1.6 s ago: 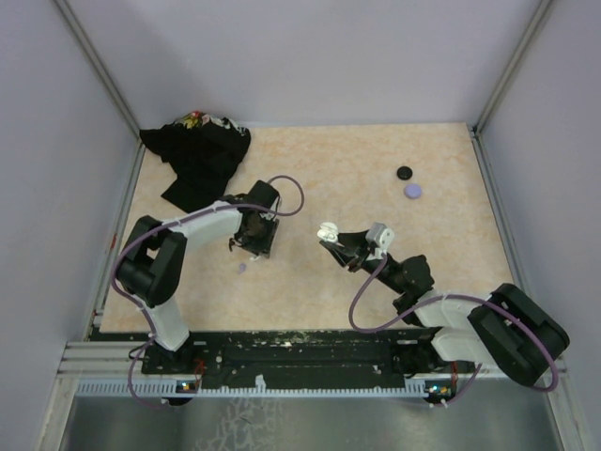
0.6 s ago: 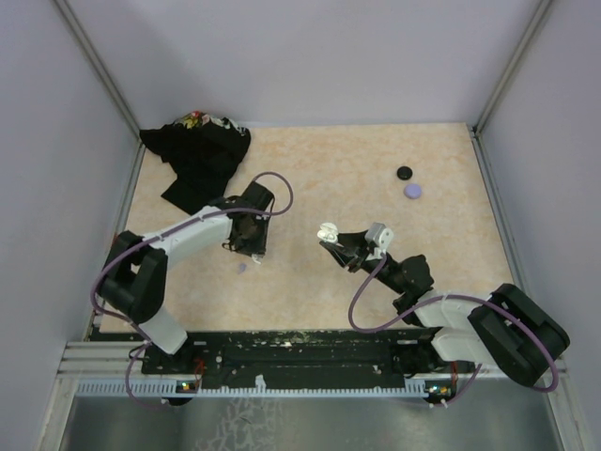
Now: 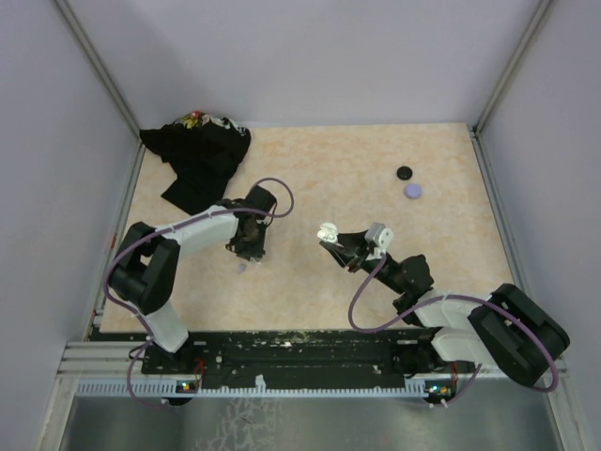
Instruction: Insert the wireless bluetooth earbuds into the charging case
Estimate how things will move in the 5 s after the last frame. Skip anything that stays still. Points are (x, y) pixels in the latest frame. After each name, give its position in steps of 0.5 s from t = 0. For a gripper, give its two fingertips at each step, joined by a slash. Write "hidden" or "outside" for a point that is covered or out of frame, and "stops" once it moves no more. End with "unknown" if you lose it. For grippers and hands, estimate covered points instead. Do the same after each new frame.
white charging case: (328, 232) (328, 232) (328, 232) (327, 230) (324, 224) (325, 219) stops
white earbud: (255, 260) (255, 260) (255, 260) (255, 258) hidden hidden (309, 205) (313, 205) (320, 208) (322, 213) (323, 219)
robot's left gripper: (250, 259)/(257, 259) (250, 259)/(257, 259) (252, 259)/(256, 259) (255, 242)/(259, 242) (275, 208)/(278, 209) (297, 202)/(301, 204) (308, 206)/(311, 209) (314, 203)/(317, 206) (321, 205)/(324, 209) (322, 210)/(324, 214) (323, 215)/(326, 221)
robot's right gripper: (321, 239)/(325, 233) (322, 239)/(326, 233) (322, 238)/(326, 233) (321, 237)/(325, 232) (317, 230)/(321, 224) (317, 222)/(322, 217) stops

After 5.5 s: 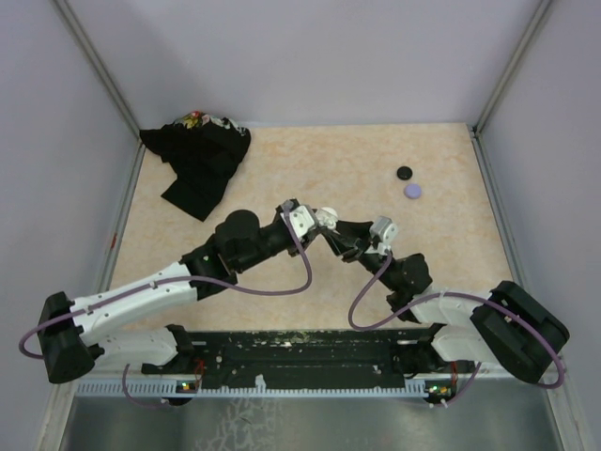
white charging case: (326, 217) (328, 216) (330, 213) (331, 213) (330, 215) (326, 219) (319, 222) (312, 226) (314, 225) (339, 221) (368, 223)
robot's left gripper: (319, 212)/(327, 227) (306, 207)/(326, 230) (307, 200)/(332, 217) (304, 206)/(330, 222) (286, 200)/(315, 213) (272, 191)/(297, 202) (302, 206)/(315, 223) (313, 214)/(318, 232) (305, 213)/(314, 232) (243, 201)/(274, 212) (201, 206)/(235, 211)
robot's right gripper: (319, 223)/(323, 218) (320, 221)/(325, 215) (322, 219)/(327, 214) (323, 218)/(328, 213) (323, 218)/(328, 213) (319, 225)/(323, 219) (307, 229)/(311, 223) (301, 232)/(304, 226) (305, 230)/(307, 224) (332, 223)/(336, 221) (370, 233)/(374, 234)

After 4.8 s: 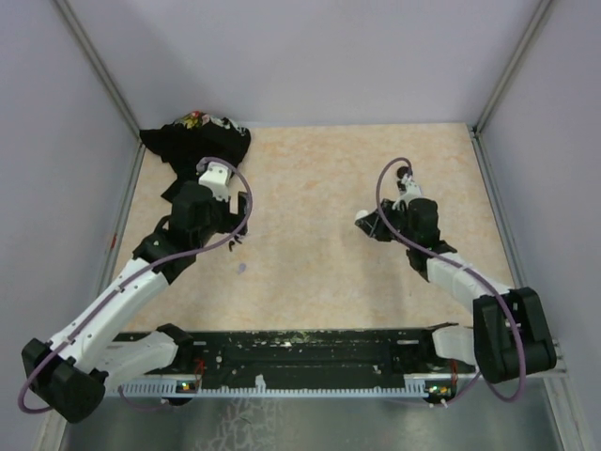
white charging case: (363, 218) (375, 230) (384, 240) (387, 240) (388, 241) (388, 241) (388, 241) (388, 241) (388, 241) hidden hidden
purple charging case: (412, 191) (412, 191) (412, 191) (412, 191) hidden hidden (412, 191) (412, 191) hidden (317, 209) (305, 214)
robot's left gripper: (212, 203)/(246, 210) (195, 206)/(230, 210) (189, 205)/(224, 208) (189, 205)/(224, 207) (189, 205)/(224, 207) (189, 205)/(224, 208) (190, 206)/(224, 208) (196, 206)/(229, 209) (222, 208)/(250, 210) (251, 207)/(271, 209) (271, 208)/(282, 209)
robot's right gripper: (358, 222)/(362, 223) (373, 243)/(377, 246) (379, 239)/(386, 244) (395, 233)/(411, 240) (405, 193)/(426, 200) (402, 189)/(421, 195) (403, 190)/(419, 195) (395, 197)/(409, 200) (350, 195)/(365, 194) (308, 212)/(322, 204) (290, 226)/(301, 212)

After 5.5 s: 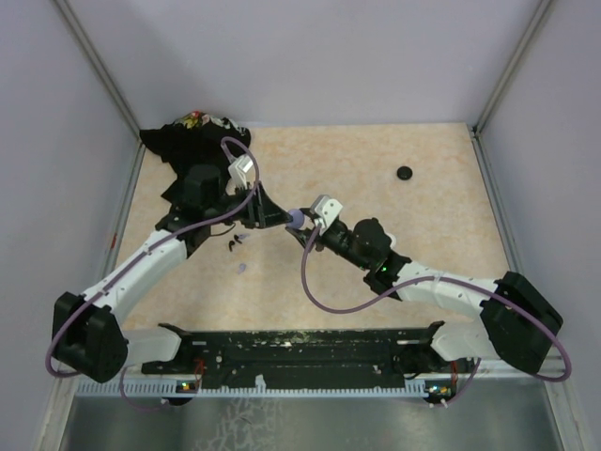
purple charging case: (295, 219) (295, 219) (291, 215) (289, 216) (291, 230) (290, 235) (290, 236) (291, 234) (290, 232) (296, 231) (308, 233)
robot's left gripper: (283, 217)/(292, 218) (293, 220)/(296, 220) (287, 215)/(290, 218) (286, 214)/(288, 220) (289, 230)/(289, 236) (289, 234)/(289, 240) (286, 222)/(288, 238) (284, 216)/(288, 231) (278, 204)/(285, 218) (265, 203)/(278, 216) (240, 239)/(256, 241)
robot's right gripper: (287, 225)/(298, 211) (286, 227)/(297, 212) (286, 238)/(300, 213) (294, 248)/(300, 223) (287, 244)/(288, 228) (287, 243)/(287, 236) (287, 244)/(287, 237) (287, 241)/(287, 235) (288, 245)/(287, 238) (294, 240)/(296, 233) (309, 242)/(312, 236)

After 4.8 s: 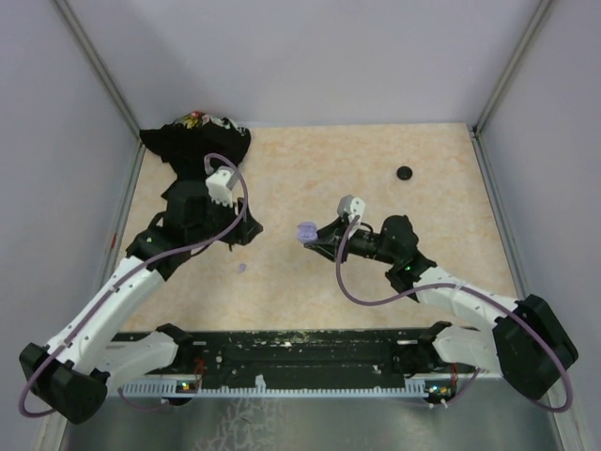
purple earbud: (241, 268) (241, 268) (241, 268) (241, 268) hidden hidden hidden hidden (302, 227) stops
robot's left gripper: (245, 223)/(262, 228) (235, 255)/(249, 255) (235, 267)/(244, 267) (238, 267)/(246, 267) (243, 266)/(246, 266) (265, 228)/(268, 228) (284, 207)/(286, 208) (298, 214)/(299, 215) (303, 226)/(303, 229) stops
robot's right gripper: (305, 241)/(307, 235) (312, 244)/(315, 239) (313, 244)/(316, 238) (313, 244)/(316, 238) (313, 245)/(316, 239) (314, 244)/(317, 238) (315, 236)/(319, 230) (311, 227)/(315, 222) (304, 234)/(308, 228) (304, 235)/(308, 228) (302, 240)/(305, 233)

